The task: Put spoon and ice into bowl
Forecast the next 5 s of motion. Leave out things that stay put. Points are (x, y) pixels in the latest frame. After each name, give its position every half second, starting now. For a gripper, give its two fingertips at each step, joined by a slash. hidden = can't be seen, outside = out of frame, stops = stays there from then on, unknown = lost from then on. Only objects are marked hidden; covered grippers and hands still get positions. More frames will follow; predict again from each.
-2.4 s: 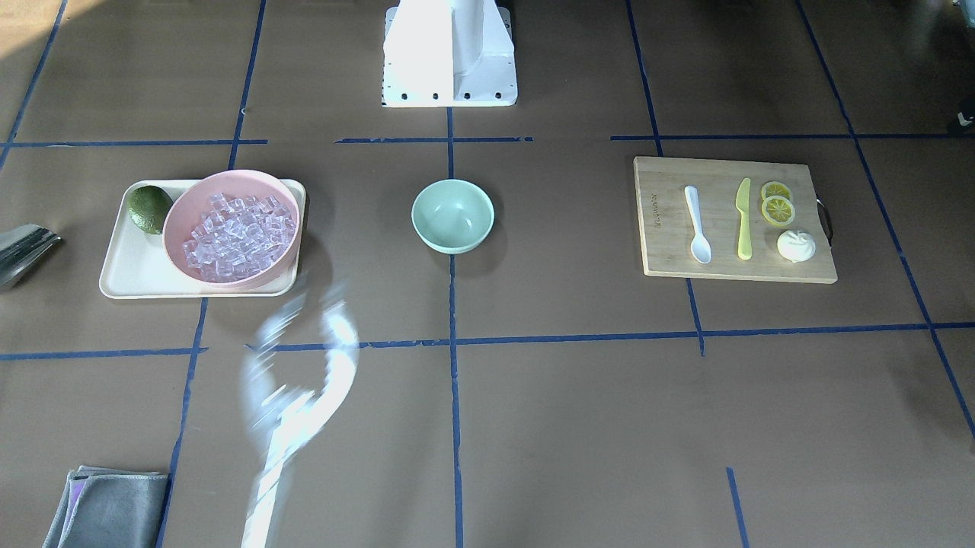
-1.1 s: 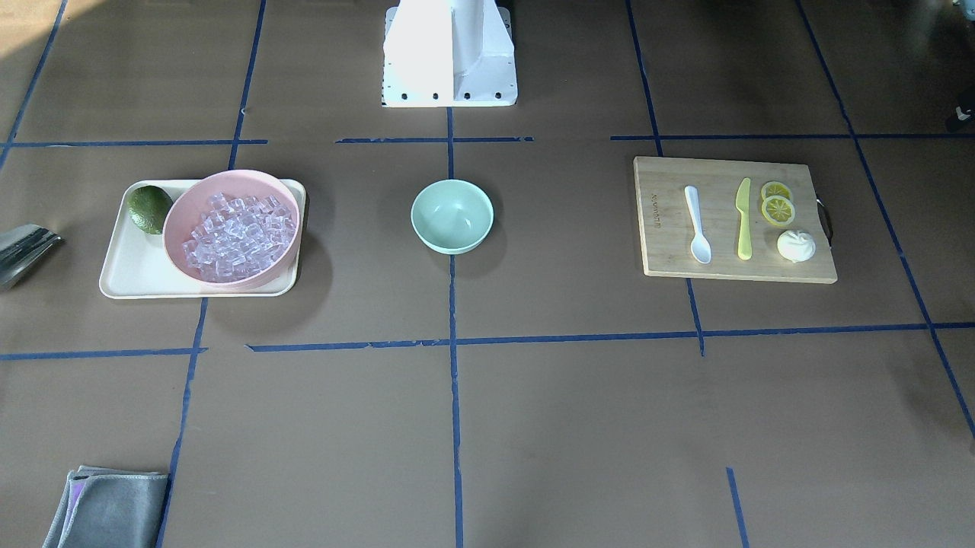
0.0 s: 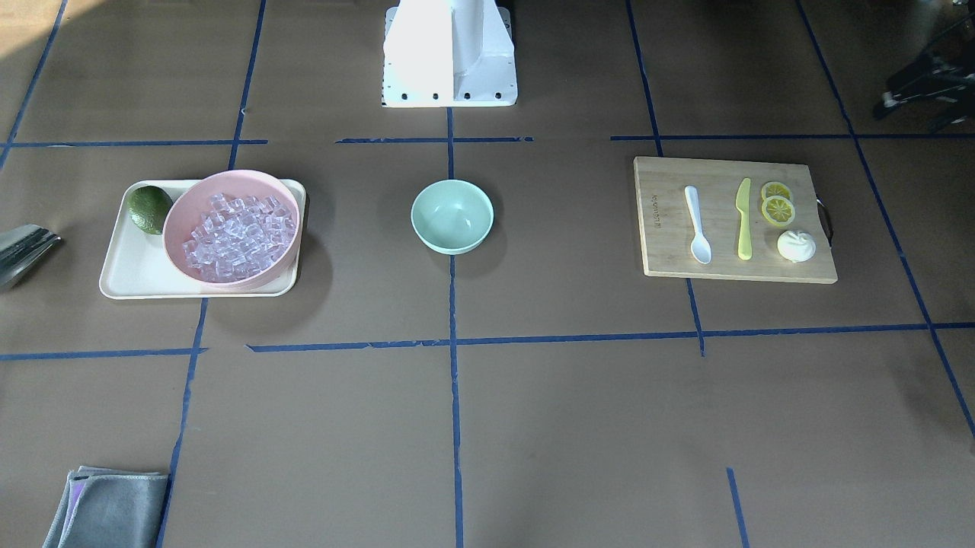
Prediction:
white plastic spoon: (696, 225) (696, 225) (696, 225) (696, 225) (696, 225) (694, 224) (691, 223) (687, 221) (607, 215) (524, 210) (472, 205)
robot's left gripper: (926, 127)/(877, 115) (787, 174)/(734, 164) (731, 205)/(679, 198) (718, 219)/(668, 213) (720, 223)/(670, 218) (718, 226)/(674, 222) (701, 225)/(683, 224) (692, 222)/(684, 221) (645, 212)/(637, 211) (527, 198)/(518, 197) (472, 202)/(463, 200)

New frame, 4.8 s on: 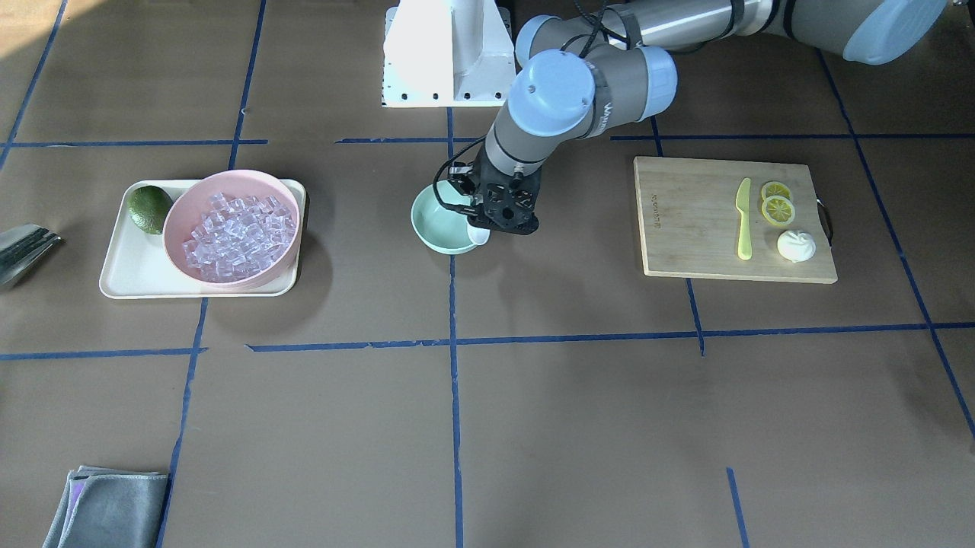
robot's left gripper: (483, 204)/(474, 202) (466, 198)/(457, 196) (473, 197)/(448, 192) (479, 198)/(435, 191) (536, 218)/(492, 215) (574, 225)/(527, 225) stops
robot's right gripper: outside outside outside outside (59, 209)/outside (185, 208)/(125, 201) (247, 216)/(193, 207) (263, 227)/(214, 218) (264, 229)/(217, 220) (259, 231)/(228, 225) (253, 228)/(238, 225)

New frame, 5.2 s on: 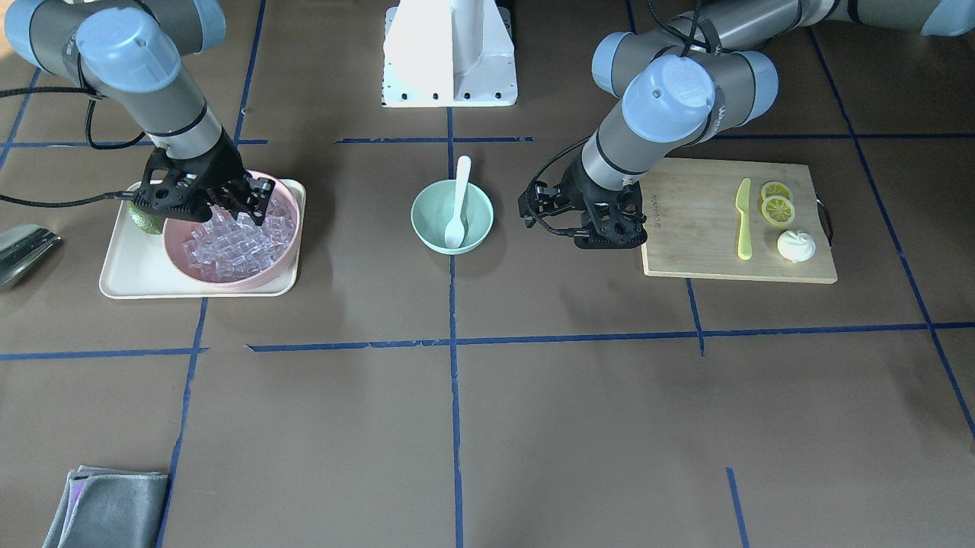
clear ice cube: (244, 218) (339, 206) (410, 202) (427, 215) (443, 229) (456, 239) stops
robot's left gripper: (580, 224)/(529, 223) (581, 222)/(529, 222) (587, 214)/(534, 212) (587, 211)/(534, 209) (594, 211)/(541, 209) (674, 194)/(622, 188) (810, 183)/(755, 173) (944, 177)/(882, 163) outside/(942, 163) stops
robot's right gripper: (263, 222)/(248, 219) (363, 196)/(348, 196) (435, 206)/(419, 205) (453, 214)/(434, 212) (441, 206)/(394, 203) (262, 211)/(209, 208) (42, 218)/outside outside outside stops

